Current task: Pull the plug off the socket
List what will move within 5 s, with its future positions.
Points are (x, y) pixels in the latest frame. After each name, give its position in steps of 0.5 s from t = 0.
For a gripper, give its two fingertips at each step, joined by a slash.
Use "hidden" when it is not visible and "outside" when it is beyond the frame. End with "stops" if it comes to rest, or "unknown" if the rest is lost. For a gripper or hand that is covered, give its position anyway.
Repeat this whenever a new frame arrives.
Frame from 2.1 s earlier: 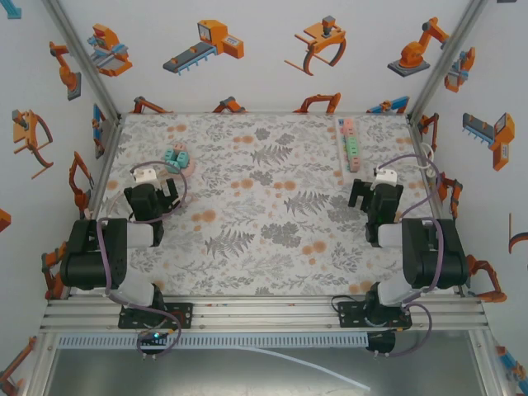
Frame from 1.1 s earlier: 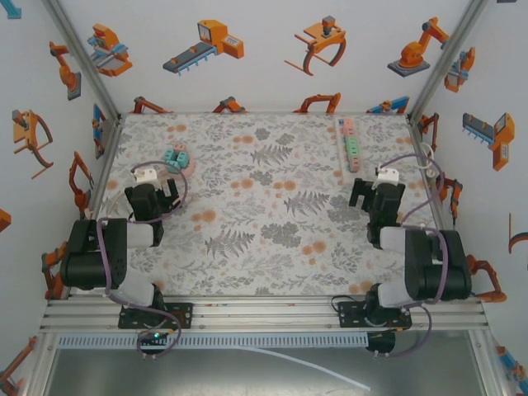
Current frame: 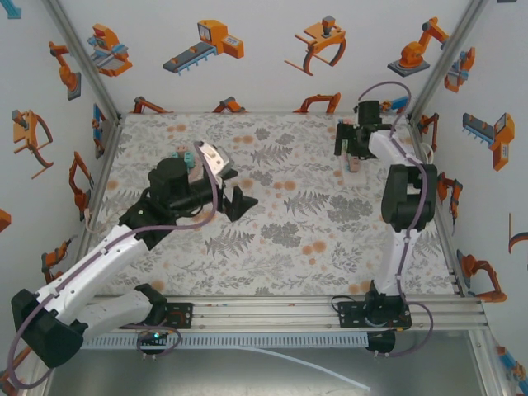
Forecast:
white power strip: (351, 152) (351, 152) (341, 159) (330, 167) (298, 192) (272, 212) stops
brown plug: (355, 164) (355, 164) (350, 171) (343, 179) hidden hidden hidden (300, 209) stops
brown plug: hidden hidden hidden (322, 149) (288, 181) (260, 207) stops
pink plug: (348, 125) (348, 125) (334, 133) (317, 144) (278, 178) (246, 206) stops
robot's left gripper: (240, 164)/(258, 190) (254, 181)/(269, 211) (249, 176)/(266, 205) (229, 161)/(254, 180) (195, 171)/(220, 164) (192, 183)/(217, 171) (192, 187)/(217, 176) (197, 192)/(221, 180) (208, 200)/(227, 190) (215, 204)/(229, 197) (220, 206)/(230, 201)
robot's right gripper: (340, 141)/(366, 144) (337, 146)/(363, 145) (341, 151)/(363, 149) (323, 169)/(340, 161) (286, 211)/(292, 194) (275, 221)/(277, 201) (269, 213)/(273, 185) (278, 198)/(289, 170) (292, 219)/(296, 194) (290, 211)/(292, 197) (289, 210)/(289, 200)

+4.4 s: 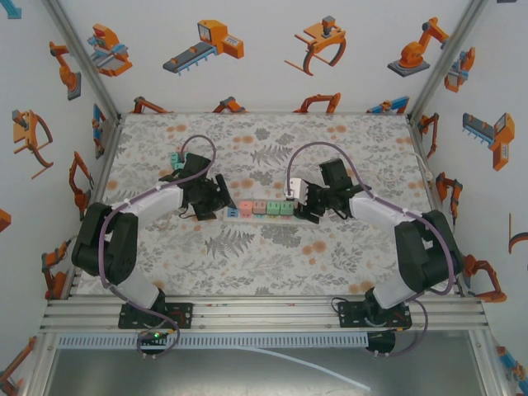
brown plug: (300, 209) (301, 208) (301, 207) (301, 202) (301, 198) (300, 196) (301, 210) (301, 224) (302, 236) stops
robot's left gripper: (214, 204)/(230, 196) (218, 207)/(229, 201) (220, 205)/(229, 200) (220, 205)/(229, 200) (214, 203)/(227, 196) (205, 169)/(225, 163) (229, 187)/(244, 212) (243, 213)/(246, 247) (244, 214)/(248, 247) (239, 197)/(250, 229) (226, 176)/(248, 198)
robot's right gripper: (290, 212)/(292, 196) (289, 210)/(289, 200) (289, 209)/(290, 200) (289, 205)/(290, 196) (287, 183)/(290, 174) (305, 178)/(311, 179) (307, 214)/(311, 219) (304, 222)/(310, 228) (307, 216)/(318, 226) (307, 191)/(323, 186) (293, 206)/(302, 185)

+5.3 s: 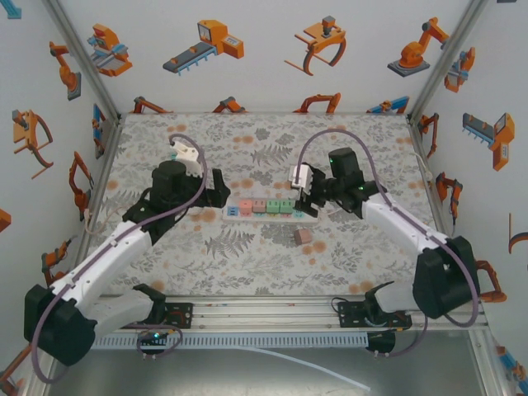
green plug: (286, 206) (286, 206) (286, 206) (286, 206) (286, 206) (286, 201) (282, 191) (287, 178) (314, 195) (332, 230) (323, 234)
robot's left gripper: (200, 173)/(228, 177) (196, 192)/(220, 182) (211, 199)/(224, 192) (218, 202)/(226, 197) (219, 201)/(226, 198) (219, 200)/(226, 196) (218, 200)/(227, 196) (211, 188)/(228, 182) (211, 161)/(234, 170) (237, 188)/(245, 220) (245, 194)/(250, 227)
robot's right gripper: (286, 201)/(291, 180) (278, 203)/(280, 185) (276, 207)/(276, 196) (275, 206)/(276, 198) (275, 205)/(276, 198) (275, 202)/(275, 194) (274, 193)/(275, 185) (278, 164)/(283, 159) (336, 175)/(340, 179) (343, 216)/(347, 221) (328, 222)/(332, 227)

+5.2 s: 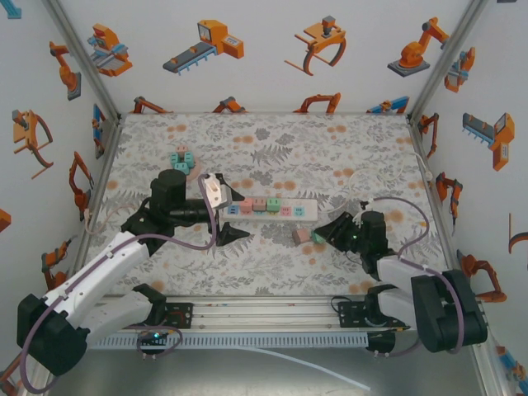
green plug: (273, 204) (273, 204) (273, 204) (273, 204) (273, 204) (273, 204) (272, 204) (270, 200) (267, 187) (271, 172) (276, 188)
robot's left gripper: (247, 195)/(251, 228) (246, 190)/(253, 223) (224, 169)/(247, 187) (195, 182)/(218, 171) (204, 199)/(223, 187) (218, 204)/(230, 197) (219, 204)/(228, 200) (217, 203)/(225, 199) (215, 202)/(224, 197) (211, 189)/(221, 184) (209, 168)/(223, 170)
robot's right gripper: (324, 220)/(330, 225) (332, 211)/(346, 219) (327, 187)/(346, 175) (287, 192)/(294, 170) (269, 209)/(269, 191) (263, 205)/(263, 195) (261, 205)/(261, 196) (259, 200)/(260, 192) (257, 187)/(258, 178) (264, 163)/(269, 154) (284, 166)/(289, 166)

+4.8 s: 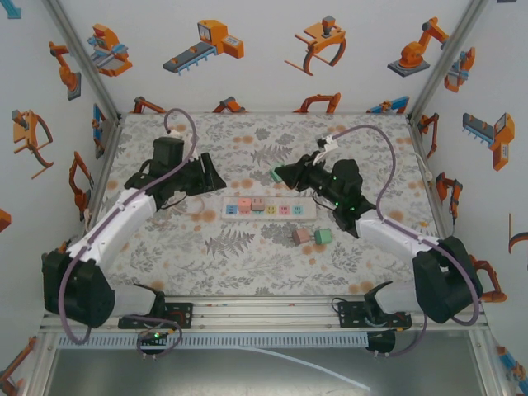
green plug: (278, 174) (274, 209) (276, 233) (279, 235) stops
robot's left gripper: (209, 173)/(221, 171) (220, 180)/(235, 199) (235, 199)/(240, 232) (240, 208)/(242, 240) (240, 209)/(243, 240) (236, 188)/(247, 218) (212, 171)/(239, 178) (193, 190)/(219, 180) (205, 195)/(223, 188) (215, 201)/(226, 197) (219, 200)/(228, 197)
robot's right gripper: (283, 157)/(289, 155) (274, 188)/(279, 188) (271, 215)/(277, 215) (272, 218)/(279, 218) (277, 214)/(287, 213) (281, 181)/(291, 174) (265, 199)/(271, 179) (251, 201)/(254, 181) (249, 201)/(251, 187) (248, 202)/(249, 193) (247, 202)/(249, 194)

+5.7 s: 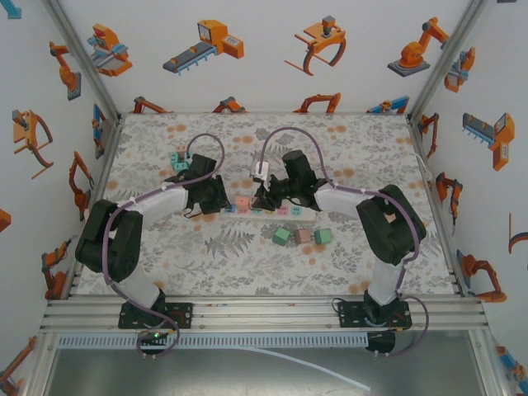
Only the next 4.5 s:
brown plug: (256, 203) (259, 205) (264, 205) (265, 205) (264, 205) (262, 196) (264, 176) (270, 183) (264, 224) (264, 233)
robot's left gripper: (217, 198)/(227, 195) (221, 197)/(230, 194) (225, 198)/(237, 194) (226, 197)/(237, 194) (227, 195)/(238, 193) (223, 195)/(234, 192) (211, 195)/(224, 189) (196, 165)/(217, 164) (208, 186)/(225, 214) (223, 206)/(229, 240)
robot's right gripper: (246, 198)/(248, 190) (250, 202)/(251, 194) (252, 204)/(253, 195) (255, 205)/(256, 197) (254, 201)/(257, 194) (254, 193)/(255, 184) (254, 168)/(258, 160) (274, 164)/(280, 163) (257, 209)/(264, 209) (254, 221)/(262, 220)

